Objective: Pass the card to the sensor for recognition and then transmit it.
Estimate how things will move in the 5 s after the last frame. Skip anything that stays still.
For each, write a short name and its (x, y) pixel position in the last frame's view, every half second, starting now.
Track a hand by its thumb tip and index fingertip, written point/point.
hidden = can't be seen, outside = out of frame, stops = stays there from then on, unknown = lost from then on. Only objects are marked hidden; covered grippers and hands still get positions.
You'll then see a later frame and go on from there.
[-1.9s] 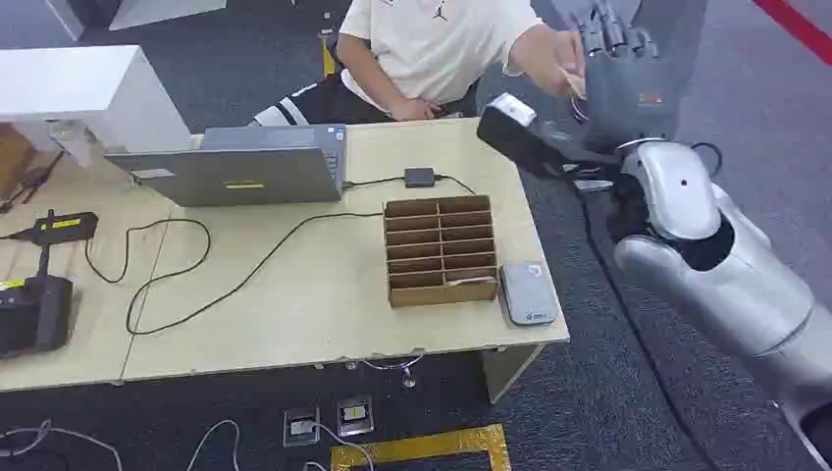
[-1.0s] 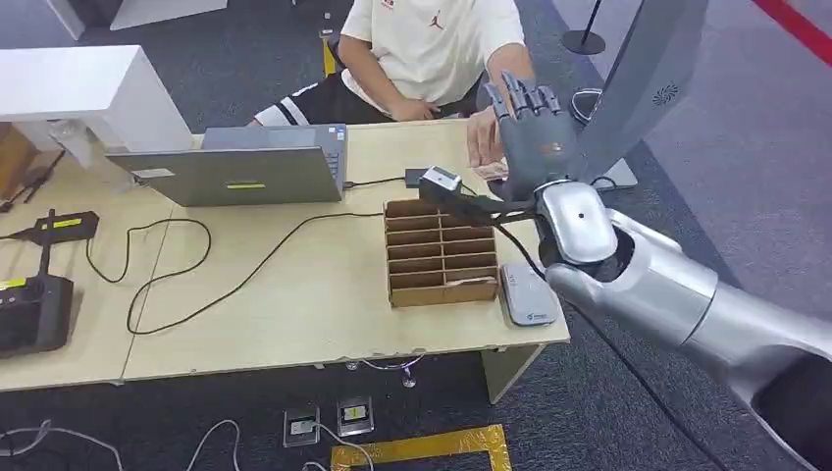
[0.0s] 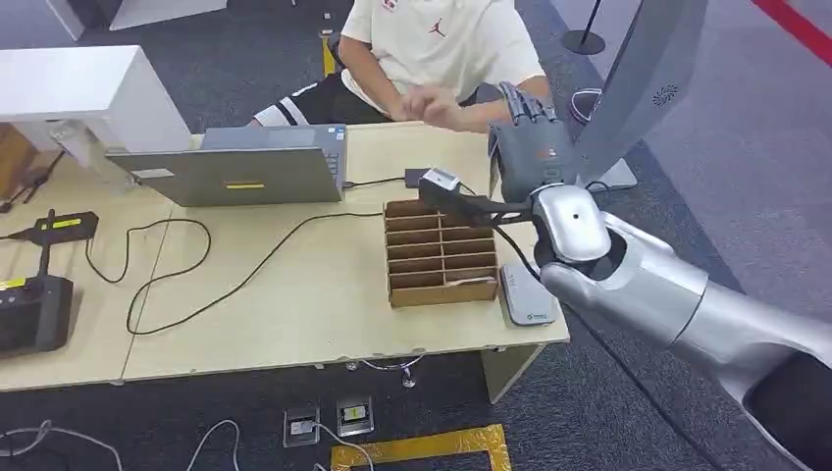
pale patterned card: (495, 163) (514, 189) (564, 208) hidden hidden hidden hidden hidden hidden hidden hidden
pale card: (469, 282) (469, 282) (469, 282) (469, 282) (467, 283) (464, 283) (452, 284) (445, 284) (445, 284) (446, 284) (453, 284)
brown slotted organizer: (441, 251) (441, 251) (441, 251) (441, 251) (438, 252) (435, 252) (424, 252) (417, 252) (417, 252) (418, 252) (425, 252)
grey robot hand: (495, 151)/(497, 127) (514, 176)/(516, 148) (564, 198)/(572, 172) (560, 228)/(567, 204) (546, 241)/(552, 219) (531, 254)/(538, 234) (533, 263)/(540, 242) (538, 271)/(547, 250) (537, 280)/(546, 259) (540, 268)/(549, 246) (536, 199)/(545, 176)
human hand on the right: (413, 117)/(402, 107) (397, 113)/(385, 118) (397, 113)/(385, 120) (395, 113)/(385, 120) (411, 147)/(408, 159) (427, 182)/(430, 199) (429, 198)/(429, 216) (426, 200)/(422, 217) (426, 200)/(422, 217) (429, 200)/(425, 218) (432, 197)/(435, 214)

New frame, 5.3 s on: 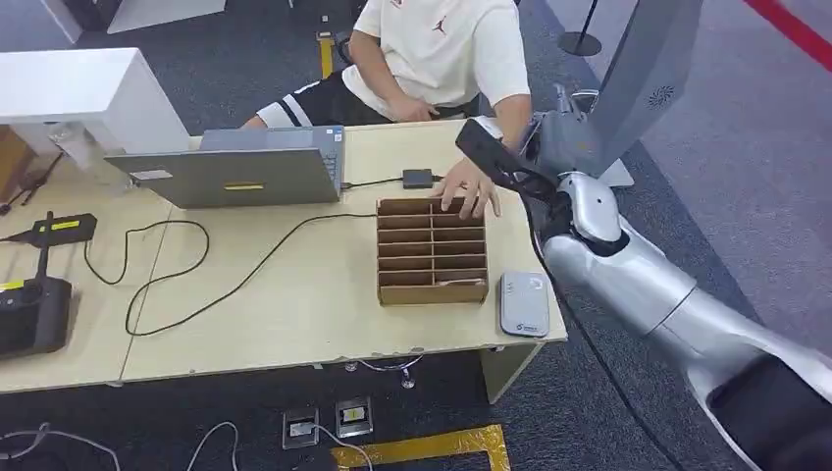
pale patterned card: (528, 140) (464, 134) (456, 155) hidden hidden hidden (377, 178) stops
grey robot hand: (529, 140)/(538, 117) (465, 135)/(472, 110) (461, 155)/(470, 118) (471, 184)/(483, 96) (463, 235)/(467, 154) (454, 286)/(450, 212) (450, 317)/(443, 246) (451, 315)/(447, 239) (447, 308)/(447, 234) (447, 306)/(448, 240) (447, 289)/(450, 260)
human hand on the right: (433, 194)/(443, 210) (433, 147)/(444, 160) (424, 155)/(431, 165) (400, 127)/(397, 137) (395, 133)/(392, 144) (391, 138)/(387, 151) stops

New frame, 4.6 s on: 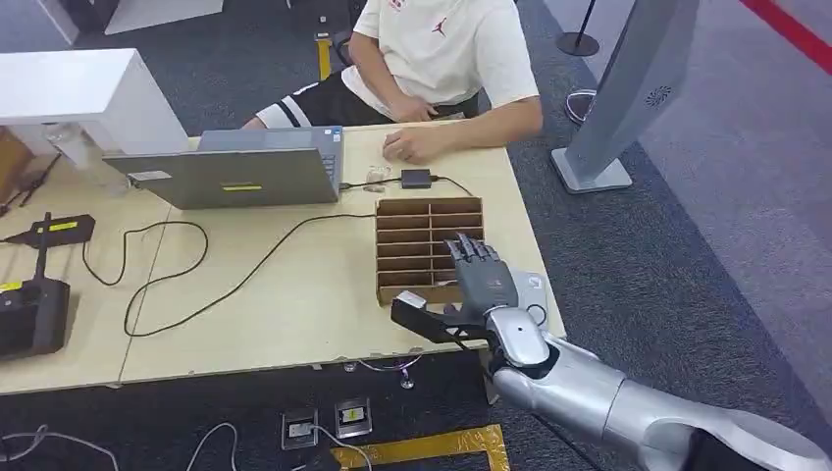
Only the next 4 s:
grey robot hand: (447, 306)/(449, 242) (447, 285)/(450, 264) (449, 280)/(450, 259) (452, 263)/(452, 242) (452, 203)/(454, 180) (451, 169)/(452, 146) (460, 169)/(458, 137) (480, 166)/(482, 100) (606, 201)/(632, 112)
human hand on the right: (389, 142)/(383, 155) (389, 142)/(383, 155) (389, 142)/(383, 155) (389, 142)/(383, 155) (407, 134)/(398, 138) (425, 140)/(433, 138) (446, 141)/(463, 147) outside (472, 273)/(465, 286)

